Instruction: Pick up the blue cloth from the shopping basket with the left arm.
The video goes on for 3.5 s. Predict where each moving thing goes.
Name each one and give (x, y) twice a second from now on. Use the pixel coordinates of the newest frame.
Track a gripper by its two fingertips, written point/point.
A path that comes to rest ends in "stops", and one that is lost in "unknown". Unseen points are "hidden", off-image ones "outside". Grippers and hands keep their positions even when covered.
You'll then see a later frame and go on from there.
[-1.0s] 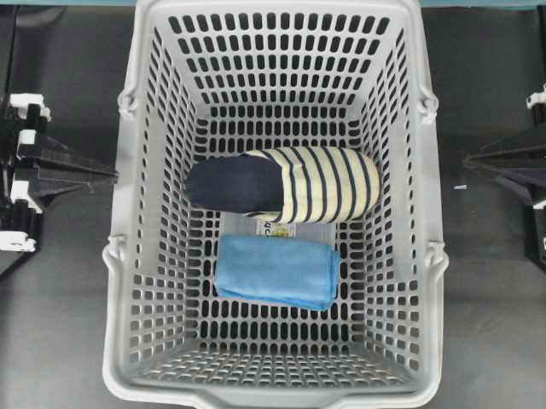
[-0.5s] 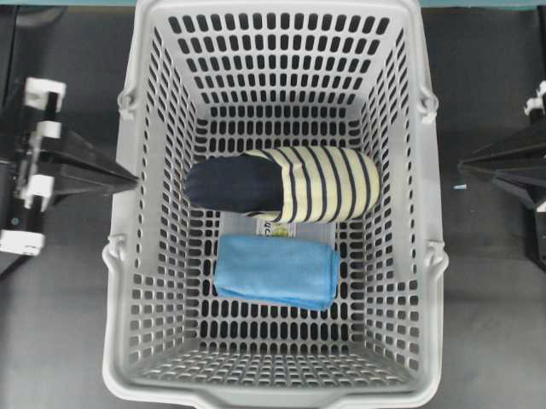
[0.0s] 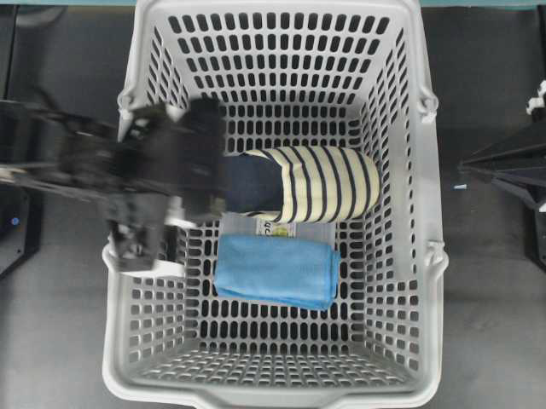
blue folded cloth: (276, 272) (276, 272) (276, 273) (276, 273) (276, 265) (276, 256) (271, 238) (267, 226)
robot's left gripper: (245, 210)/(245, 217) (304, 218)/(297, 287) (316, 238)/(310, 300) (299, 242)/(293, 300) (303, 269)/(301, 282) (321, 249)/(319, 266) (304, 223)/(303, 241) (305, 215)/(304, 233)
robot's right gripper: (484, 164)/(483, 152) (485, 164)/(484, 152) (491, 162)/(489, 143) (495, 191)/(486, 117) stops

